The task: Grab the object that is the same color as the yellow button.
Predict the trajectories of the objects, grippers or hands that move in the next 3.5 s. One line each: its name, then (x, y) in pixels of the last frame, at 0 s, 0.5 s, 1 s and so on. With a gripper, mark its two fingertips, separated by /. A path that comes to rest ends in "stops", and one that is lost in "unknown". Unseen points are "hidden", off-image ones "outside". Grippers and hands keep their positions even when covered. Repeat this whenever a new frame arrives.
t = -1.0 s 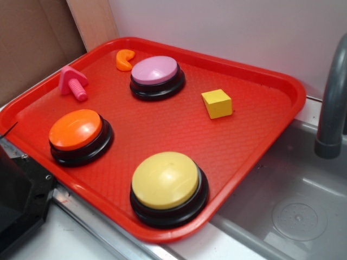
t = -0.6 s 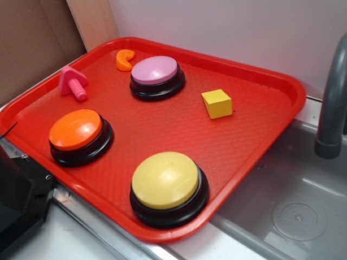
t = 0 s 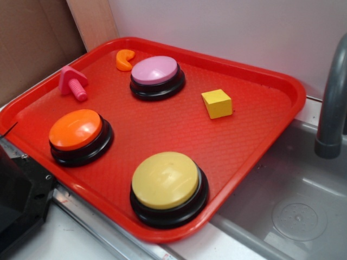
yellow cube: (217, 104) (217, 104) (217, 104) (217, 104) (217, 104) (208, 97) hidden hidden
robot's right gripper: outside (172, 30)/(221, 11) (206, 70)/(253, 56) (202, 92)/(247, 82) (205, 108)/(249, 99) (201, 105)/(235, 100) (165, 23)/(199, 26) outside

